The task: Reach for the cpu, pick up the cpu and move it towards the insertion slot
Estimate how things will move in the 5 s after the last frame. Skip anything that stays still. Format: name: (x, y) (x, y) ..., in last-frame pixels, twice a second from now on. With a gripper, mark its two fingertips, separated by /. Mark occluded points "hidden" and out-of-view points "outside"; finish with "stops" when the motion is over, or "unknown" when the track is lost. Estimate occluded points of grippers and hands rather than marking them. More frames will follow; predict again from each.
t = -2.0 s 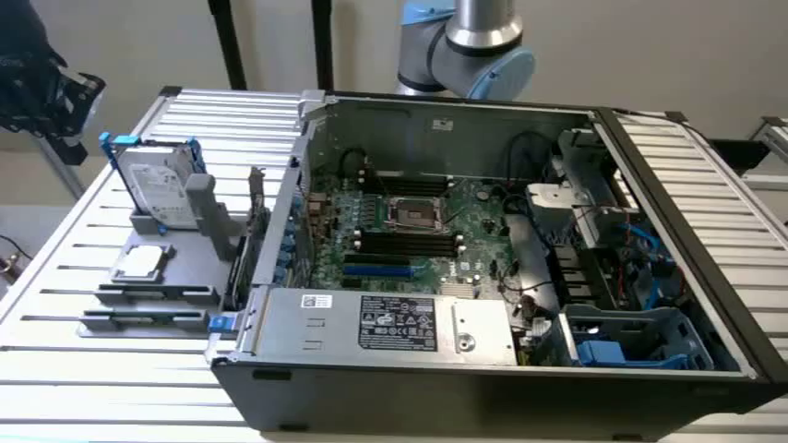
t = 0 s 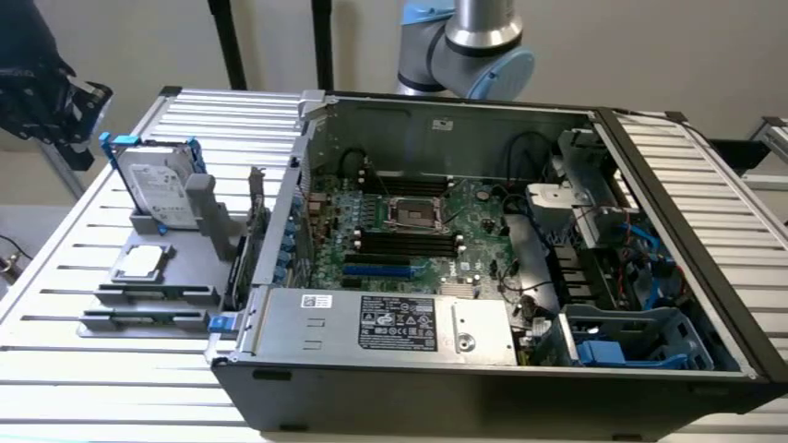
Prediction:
gripper: (92, 171)/(91, 171) (96, 174)/(95, 174) (97, 172)/(96, 172) (100, 173)/(92, 172) (108, 173)/(83, 172) (119, 173)/(71, 170) (125, 177)/(67, 173) (128, 183)/(70, 180) (130, 189)/(73, 186) (132, 195)/(76, 192) (133, 201)/(78, 198)

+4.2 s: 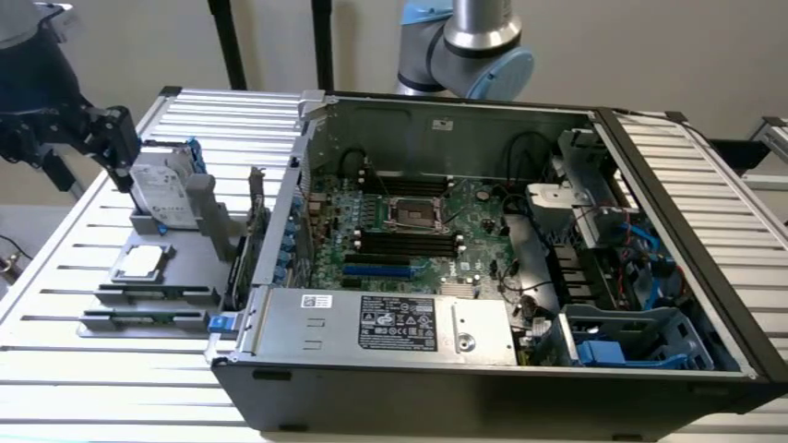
gripper: (130, 192)/(74, 188) (132, 198)/(77, 194) (134, 204)/(79, 201) (135, 211)/(81, 207) (136, 217)/(83, 214) (138, 223)/(85, 220) (139, 229)/(87, 226) (141, 235)/(89, 232) (142, 241)/(91, 238) (145, 246)/(94, 244) (148, 249)/(97, 247)

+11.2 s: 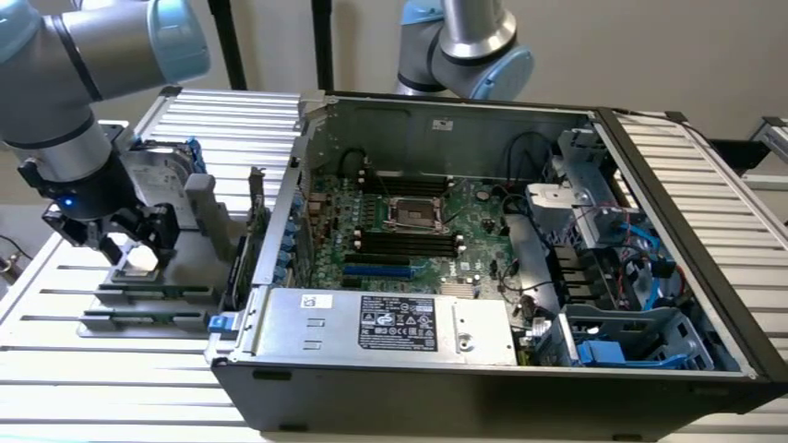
square silver CPU: (140, 261) (140, 261) (140, 261) (140, 261) (140, 261) (140, 260) (140, 259) (137, 255) (133, 250) (127, 240) (121, 228)
gripper: (161, 259)/(114, 257) (161, 259)/(115, 258) (162, 260)/(115, 258) (159, 260)/(118, 259) (158, 261)/(119, 259) (156, 261)/(121, 260) (155, 260)/(120, 259) (153, 258)/(118, 257) (150, 254)/(114, 252) (146, 244)/(109, 242) (142, 234)/(104, 232)

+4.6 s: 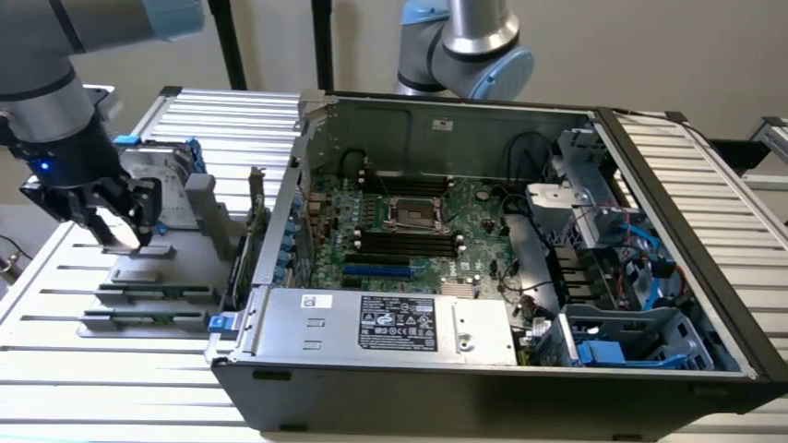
square silver CPU: (126, 237) (120, 226) (117, 213) (117, 199) (120, 184) (132, 171) (145, 157) (163, 148) (185, 143) (206, 137) (228, 132)
gripper: (145, 242)/(108, 240) (142, 232)/(103, 230) (140, 221)/(101, 219) (141, 210)/(100, 207) (148, 198)/(105, 195) (162, 186)/(119, 183) (179, 174)/(135, 170) (199, 163)/(154, 160) (220, 157)/(175, 153) (242, 154)/(198, 150) (263, 152)/(220, 148)

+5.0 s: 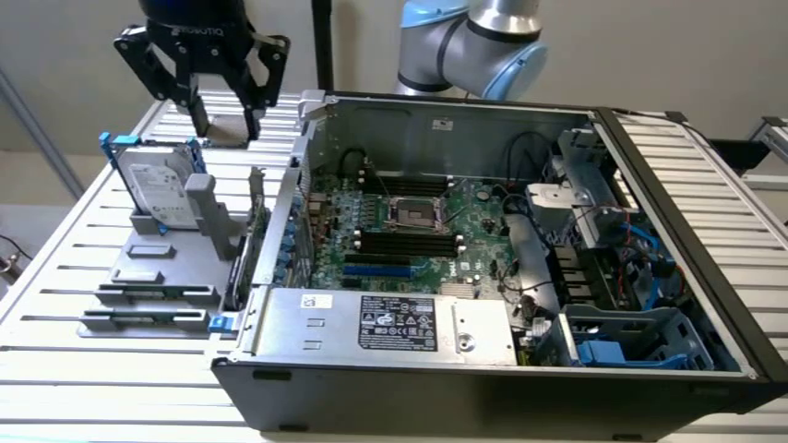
square silver CPU: (228, 132) (250, 131) (273, 130) (296, 130) (319, 129) (339, 127) (358, 124) (372, 121) (385, 119) (398, 117) (411, 114)
gripper: (263, 152)/(220, 148) (285, 152)/(242, 148) (306, 153)/(264, 149) (327, 153)/(286, 150) (349, 155)/(307, 151) (369, 154)/(329, 150) (385, 149)/(345, 146) (397, 143)/(359, 140) (410, 139)/(372, 135) (422, 137)/(385, 133) (432, 136)/(395, 133)

